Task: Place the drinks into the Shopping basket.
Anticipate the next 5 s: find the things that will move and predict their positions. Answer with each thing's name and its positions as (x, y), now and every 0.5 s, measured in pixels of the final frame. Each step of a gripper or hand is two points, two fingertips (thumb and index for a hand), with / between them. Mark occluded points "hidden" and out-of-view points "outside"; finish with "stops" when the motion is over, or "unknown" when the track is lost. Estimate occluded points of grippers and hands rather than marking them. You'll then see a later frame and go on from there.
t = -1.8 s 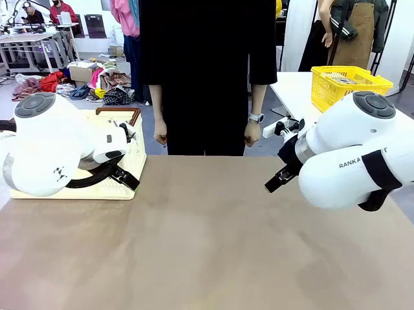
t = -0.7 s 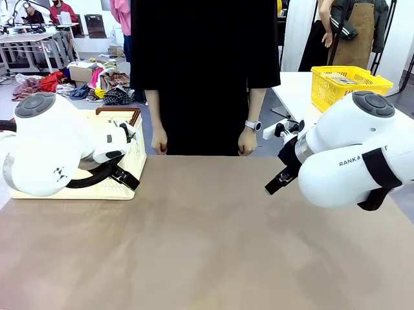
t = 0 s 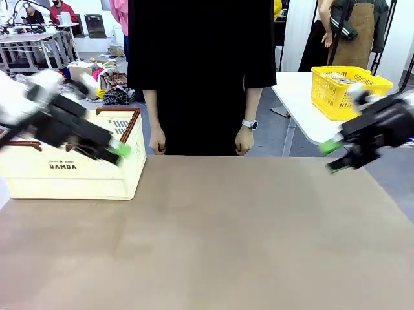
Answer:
green soda can: (336, 92) (336, 92) (336, 92) (336, 92) (342, 43) (267, 126) (187, 210) (171, 225) stops
hand on the left: (162, 152)/(160, 154) (175, 153)/(171, 156) (202, 156)/(196, 158) (207, 155)/(202, 156) (192, 154)/(188, 156) (168, 149)/(165, 152) (160, 134)/(158, 136) (163, 141)/(161, 144) (174, 146)/(172, 150) (179, 144)/(176, 147) (180, 148)/(178, 151)
hand on the right: (237, 151)/(241, 155) (244, 137)/(247, 141) (283, 100)/(289, 101) (332, 77)/(341, 75) (337, 39)/(349, 27) (260, 114)/(275, 119) (183, 189)/(188, 207) (220, 162)/(224, 170) (255, 147)/(258, 151) (258, 149)/(261, 153) (295, 107)/(302, 107)
robot's left gripper: (134, 161)/(125, 166) outside outside outside outside outside outside outside outside (94, 123)/(64, 140) (168, 155)/(133, 154)
robot's right gripper: (326, 172)/(317, 155) outside outside outside stops

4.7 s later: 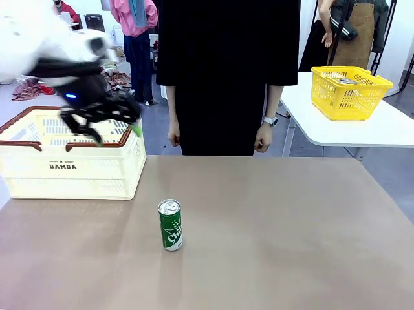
blue drink can: (343, 94) (343, 94) (343, 94) (338, 67) (321, 86) (235, 147) (192, 186) (188, 198) stops
hand on the left: (178, 143)/(175, 146) (182, 152)/(179, 154) (179, 147)/(176, 150) (179, 150)/(175, 154) outside (160, 140)/(158, 143) (160, 141)/(157, 144) (161, 140)/(158, 144) (172, 145)/(170, 149) (179, 143)/(177, 146) outside
hand on the right: (256, 148)/(259, 152) (322, 79)/(331, 77) (336, 80)/(347, 81) (334, 62)/(347, 57) (314, 76)/(332, 83) (239, 130)/(250, 141) (205, 177)/(217, 187) (215, 166)/(225, 169) (255, 145)/(260, 148) (255, 151)/(260, 154) (248, 151)/(252, 154)
robot's left gripper: (141, 135)/(105, 142) (173, 160)/(137, 159) (174, 157)/(139, 158) (183, 199)/(145, 200) (192, 208)/(156, 208) (168, 188)/(131, 191) (29, 170)/outside outside outside (156, 203)/(125, 205) (183, 186)/(148, 182)

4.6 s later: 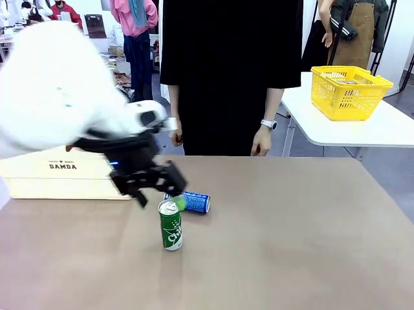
green soda can: (171, 225) (171, 225) (171, 225) (171, 225) (171, 225) (171, 225) (171, 225) (171, 225) (152, 188) (144, 172) (145, 170)
hand on the left: (180, 142)/(178, 145) outside outside outside outside outside outside outside (168, 148)/(165, 151) stops
hand on the right: (253, 154)/(258, 156) (246, 150)/(251, 153) (240, 147)/(244, 150) (238, 148)/(243, 152) (238, 150)/(243, 153) (239, 150)/(243, 153) (240, 148)/(244, 152) (241, 151)/(245, 154) stops
robot's left gripper: (180, 206)/(146, 205) (177, 186)/(141, 181) (185, 188)/(149, 184) (185, 210)/(150, 208) (189, 220)/(154, 220) (188, 223)/(154, 223) (184, 224)/(161, 223) (183, 224)/(162, 223) (167, 192)/(143, 189) (158, 170)/(133, 166) (159, 171)/(134, 167)

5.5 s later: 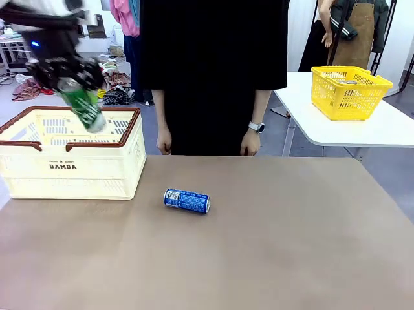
green soda can: (82, 105) (76, 103) (83, 114) (88, 120) (103, 143) (103, 151) (105, 154) (106, 155) stops
robot's left gripper: (102, 108)/(79, 107) (84, 98)/(66, 102) (93, 111)/(74, 115) (96, 113)/(78, 117) (113, 140)/(98, 140) (111, 148)/(95, 147) (113, 150)/(98, 149) (114, 149)/(98, 149) (117, 145)/(92, 144) (115, 142)/(91, 141) (89, 133)/(63, 130)

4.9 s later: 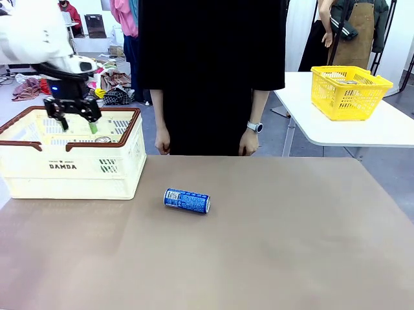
robot's left gripper: (95, 133)/(70, 131) (73, 125)/(56, 124) (70, 120)/(58, 122) (73, 107)/(64, 125) (41, 48)/(54, 86) (41, 54)/(54, 92) (40, 52)/(53, 90) (40, 52)/(53, 90) (63, 53)/(72, 90) (161, 95)/(155, 109) (155, 135)/(161, 122)

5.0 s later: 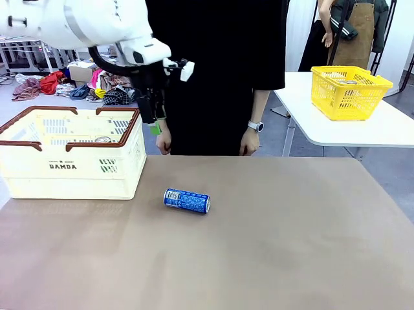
blue drink can: (187, 201) (187, 201) (187, 201) (187, 201) (187, 201) (187, 201) (187, 200) (187, 197) (187, 197) (185, 176) (165, 147)
robot's left gripper: (155, 135)/(161, 122) (176, 141)/(185, 123) (175, 137)/(184, 119) (176, 163)/(182, 145) (185, 190)/(191, 169) (185, 208)/(192, 188) (186, 211)/(193, 192) (187, 207)/(191, 194) (188, 207)/(192, 195) (190, 195)/(194, 183) (163, 157)/(168, 145)

